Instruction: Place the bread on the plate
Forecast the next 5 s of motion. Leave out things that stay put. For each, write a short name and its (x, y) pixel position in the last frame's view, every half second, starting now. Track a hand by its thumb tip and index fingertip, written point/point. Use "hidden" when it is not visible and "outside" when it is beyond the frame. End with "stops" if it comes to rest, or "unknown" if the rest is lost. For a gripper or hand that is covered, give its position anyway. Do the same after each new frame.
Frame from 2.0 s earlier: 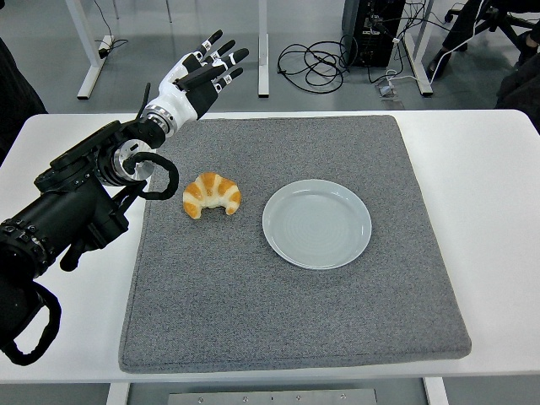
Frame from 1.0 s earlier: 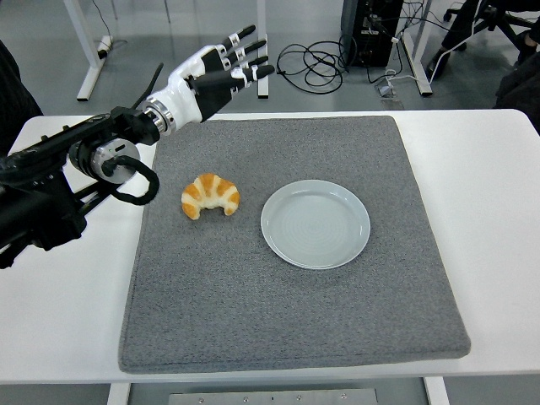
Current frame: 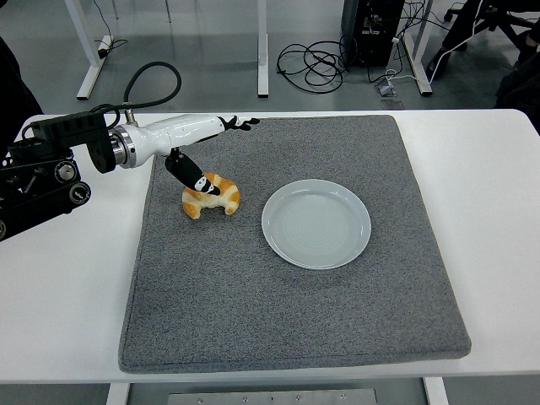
golden croissant: (212, 194) (212, 194) (212, 194) (212, 194) (212, 194) (212, 194) (216, 193) (219, 147) (223, 76) (260, 69) (354, 114)
white and black robot hand: (219, 192)/(258, 121) (200, 201)/(243, 140) (214, 218)/(255, 159) (217, 217)/(253, 158) (221, 212)/(256, 151) (223, 210)/(255, 153) (229, 206)/(248, 180) (234, 159)/(250, 138) (240, 89)/(257, 66) (277, 81)/(296, 58) (370, 127)/(394, 105)

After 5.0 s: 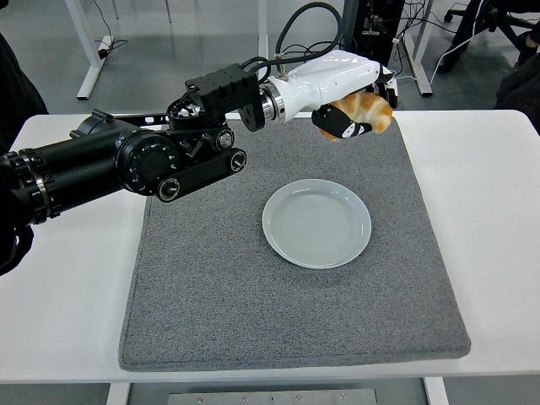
golden croissant: (354, 114) (337, 134) (320, 175) (314, 203) (308, 215) (304, 221) stops
white and black robot hand: (370, 127)/(394, 105) (352, 148)/(376, 129) (333, 187)/(356, 173) (326, 217)/(348, 203) (320, 227)/(342, 215) (316, 234)/(338, 221) (315, 238)/(337, 225) (314, 243)/(357, 207) (328, 249)/(394, 198) (350, 235)/(424, 182) (332, 133)/(351, 58)

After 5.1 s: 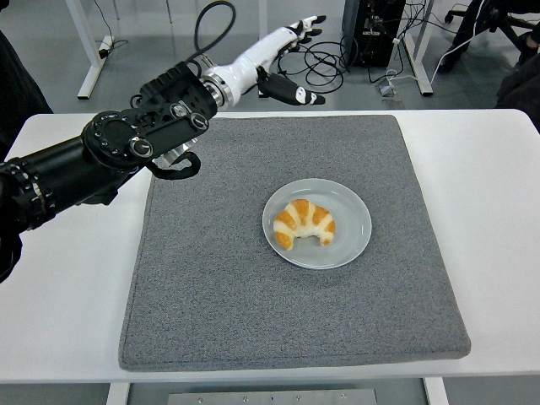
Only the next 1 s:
white and black robot hand: (324, 100)/(325, 18) (243, 51)/(209, 4) (218, 50)/(183, 21)

